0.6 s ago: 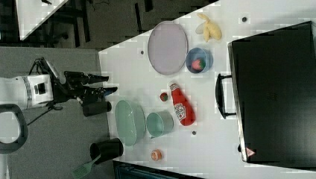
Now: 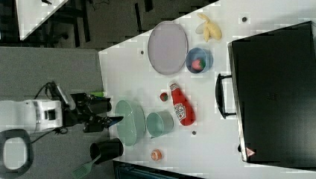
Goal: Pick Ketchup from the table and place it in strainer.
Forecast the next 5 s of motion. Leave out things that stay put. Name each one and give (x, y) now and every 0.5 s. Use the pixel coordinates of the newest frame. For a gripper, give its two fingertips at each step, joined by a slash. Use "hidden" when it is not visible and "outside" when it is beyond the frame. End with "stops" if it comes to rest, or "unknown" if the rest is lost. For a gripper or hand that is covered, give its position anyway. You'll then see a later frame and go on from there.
red ketchup bottle: (183, 105) (183, 105) (183, 105) (183, 105) (182, 103) (178, 102) (158, 101) (136, 103) (115, 109) (115, 114) (118, 119)
black two-finger robot gripper: (111, 99)/(123, 118) (133, 102)/(143, 115) (154, 105)/(162, 112) (174, 107)/(180, 109) (178, 107)/(185, 108) (177, 108)/(185, 108) (158, 109)/(165, 109) (137, 112)/(143, 112) (116, 118)/(123, 117) (116, 123)/(121, 122) (117, 127)/(122, 126)

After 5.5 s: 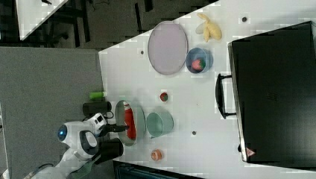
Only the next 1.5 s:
black two-finger robot gripper: (124, 129)/(129, 128) (123, 109)/(131, 117) (121, 89)/(134, 106) (120, 78)/(135, 99)

